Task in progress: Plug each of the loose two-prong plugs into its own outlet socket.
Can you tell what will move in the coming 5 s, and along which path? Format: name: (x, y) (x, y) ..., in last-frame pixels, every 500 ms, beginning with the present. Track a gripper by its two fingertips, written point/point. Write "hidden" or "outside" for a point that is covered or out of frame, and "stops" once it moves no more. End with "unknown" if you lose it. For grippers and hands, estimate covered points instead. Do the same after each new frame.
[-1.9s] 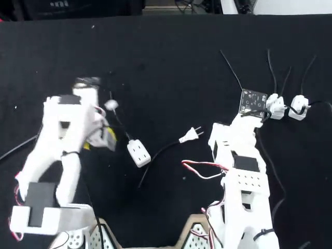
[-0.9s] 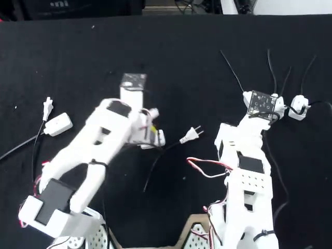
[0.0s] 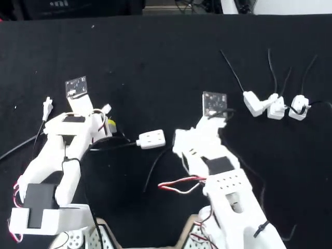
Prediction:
left gripper: (106, 134)/(116, 132) (106, 134)/(116, 132) (106, 134)/(116, 132) (106, 134)/(116, 132) (106, 134)/(116, 132) (106, 134)/(116, 132) (106, 134)/(116, 132) (106, 134)/(116, 132) (106, 134)/(116, 132) (106, 134)/(116, 132) (93, 130)/(114, 123)
right gripper: (189, 136)/(206, 133) (188, 137)/(200, 134) (189, 135)/(198, 132) (198, 129)/(205, 126) (194, 138)/(199, 131) (180, 140)/(185, 134) (176, 145)/(181, 138) (176, 147)/(181, 140) (176, 150)/(181, 143) (175, 153)/(180, 145) (140, 151)/(146, 145)

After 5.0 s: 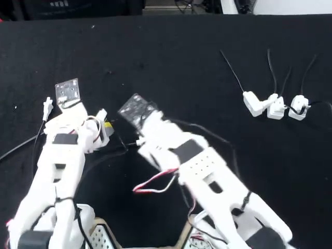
white two-prong plug with black cord: hidden (123, 140) (120, 144) (125, 145) (126, 145) (127, 145) (127, 145) (138, 141) (150, 136) (163, 130) (165, 129)
left gripper: (93, 130)/(114, 123) (86, 125)/(110, 115) (96, 135)/(120, 129) (98, 129)/(126, 123) (99, 128)/(128, 122) (98, 128)/(127, 121) (97, 127)/(127, 120) (97, 130)/(126, 123) (97, 133)/(125, 127) (98, 136)/(125, 130) (98, 136)/(125, 131)
right gripper: (140, 151)/(146, 145) (122, 148)/(128, 142) (118, 152)/(125, 145) (123, 152)/(129, 145) (123, 153)/(130, 145) (124, 153)/(131, 145) (124, 154)/(132, 144) (134, 148)/(142, 140) (146, 139)/(154, 134) (158, 131)/(166, 128) (160, 129)/(168, 126)

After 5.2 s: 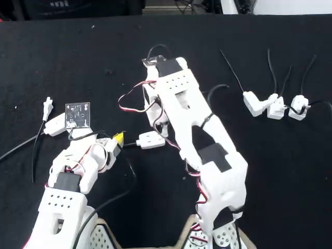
white two-prong plug with black cord: (164, 129) (162, 128) (162, 129) (160, 132) (160, 133) stops
left gripper: (98, 136)/(125, 131) (98, 136)/(125, 131) (98, 136)/(125, 131) (98, 136)/(125, 131) (98, 136)/(125, 131) (94, 136)/(122, 130) (92, 135)/(120, 130) (91, 135)/(118, 129) (89, 135)/(116, 129) (86, 134)/(113, 128) (76, 133)/(102, 126)
right gripper: (159, 129)/(168, 126) (157, 127)/(166, 125) (157, 128)/(165, 125) (155, 131)/(165, 128) (155, 132)/(164, 129) (154, 132)/(165, 130) (154, 132)/(166, 130) (153, 131)/(166, 127) (152, 128)/(166, 124) (151, 126)/(166, 121) (146, 125)/(161, 118)

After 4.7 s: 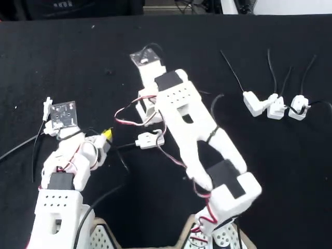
left gripper: (86, 134)/(113, 128) (69, 133)/(96, 125) (53, 134)/(79, 125) (37, 136)/(62, 125) (26, 138)/(47, 123) (25, 139)/(47, 122) (32, 135)/(55, 122) (40, 132)/(64, 122) (44, 133)/(69, 122) (48, 133)/(73, 124) (50, 134)/(76, 128)
right gripper: (151, 125)/(167, 119) (143, 125)/(157, 116) (143, 148)/(150, 135) (145, 176)/(145, 158) (145, 156)/(146, 134) (148, 146)/(148, 130) (175, 135)/(180, 123) (199, 122)/(208, 114) (210, 107)/(221, 103) (214, 99)/(227, 97) (195, 118)/(208, 113)

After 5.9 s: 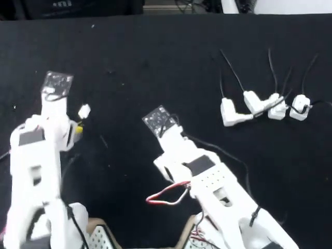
white outlet socket with black cord: hidden hidden (53, 147) (53, 148) (52, 148) (53, 148) (55, 149) (62, 150) (63, 151) (74, 140) (92, 125)
white two-prong plug with black cord: hidden hidden hidden hidden (48, 108) (49, 108) (49, 108) hidden hidden (56, 112) hidden
left gripper: (55, 136)/(81, 135) (51, 128)/(77, 129) (52, 132)/(72, 128) (51, 134)/(72, 138) (46, 140)/(65, 156) (47, 142)/(60, 162) (52, 142)/(62, 161) (57, 143)/(66, 159) (59, 144)/(69, 158) (69, 135)/(81, 143) (85, 125)/(101, 124)

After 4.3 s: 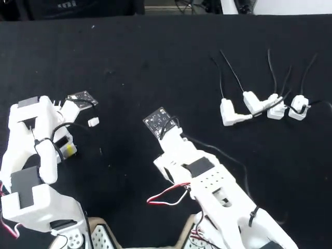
white outlet socket with black cord: (63, 151) (87, 128) (102, 124) (120, 127) (120, 127) (120, 127) (122, 127) (116, 143) (109, 155) stops
left gripper: (60, 144)/(70, 157) (80, 126)/(95, 128) (91, 122)/(110, 120) (93, 120)/(122, 121) (76, 142)/(104, 144) (106, 140)/(137, 143) (111, 136)/(132, 142) (105, 139)/(110, 156) (92, 149)/(98, 165) (69, 129)/(85, 134) (52, 113)/(74, 110)
right gripper: (162, 152)/(173, 144) (162, 152)/(173, 144) (162, 152)/(173, 144) (162, 152)/(173, 144) (162, 152)/(173, 144) (174, 146)/(186, 140) stops

